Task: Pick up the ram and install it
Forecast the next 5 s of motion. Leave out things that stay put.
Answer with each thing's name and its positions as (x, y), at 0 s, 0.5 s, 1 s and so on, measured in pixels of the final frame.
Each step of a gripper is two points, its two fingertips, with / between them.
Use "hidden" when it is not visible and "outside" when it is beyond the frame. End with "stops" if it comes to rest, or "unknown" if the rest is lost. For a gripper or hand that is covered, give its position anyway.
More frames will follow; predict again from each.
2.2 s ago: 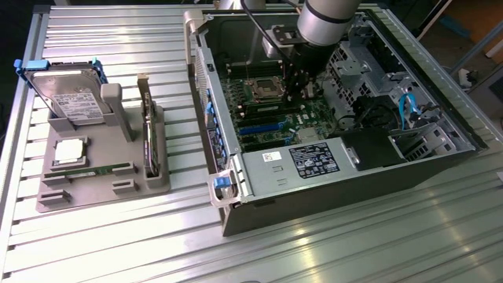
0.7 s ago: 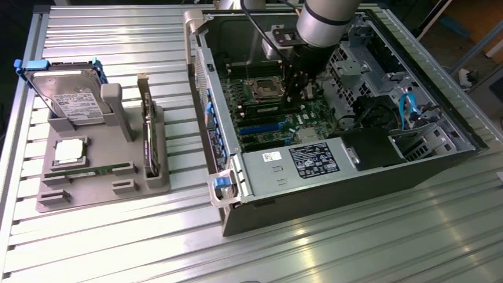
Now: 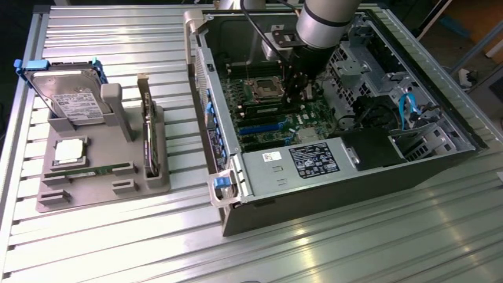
gripper: (287, 102)/(287, 103) (287, 102)/(287, 103) (287, 102)/(287, 103) (286, 100)/(288, 106) (285, 99)/(288, 107) (286, 98)/(289, 106) (288, 93)/(291, 101) (291, 88)/(294, 96) (294, 83)/(297, 91) (296, 79)/(300, 87) (299, 76)/(303, 84)

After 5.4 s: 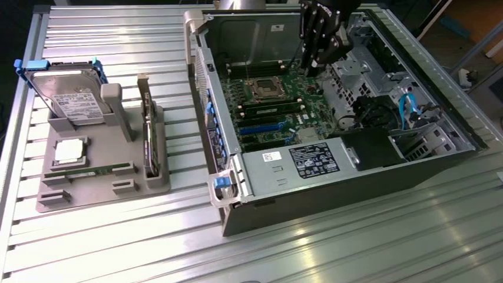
gripper: (306, 66)/(310, 74) (306, 66)/(311, 74) (306, 66)/(311, 74) (306, 66)/(310, 73) (308, 69)/(308, 70) (308, 69)/(308, 70) (311, 69)/(311, 69) (319, 68)/(319, 69) (326, 68)/(326, 68) stops

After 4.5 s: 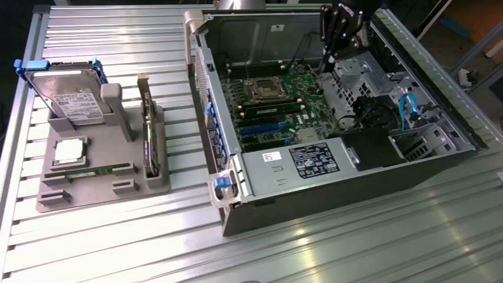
gripper: (326, 68)/(326, 68) (325, 71)/(325, 71) (323, 75)/(323, 75) (321, 79)/(321, 79) (319, 82)/(319, 83) (317, 86)/(317, 86) (315, 89)/(315, 90) (314, 93)/(314, 93) (312, 96)/(312, 96) stops

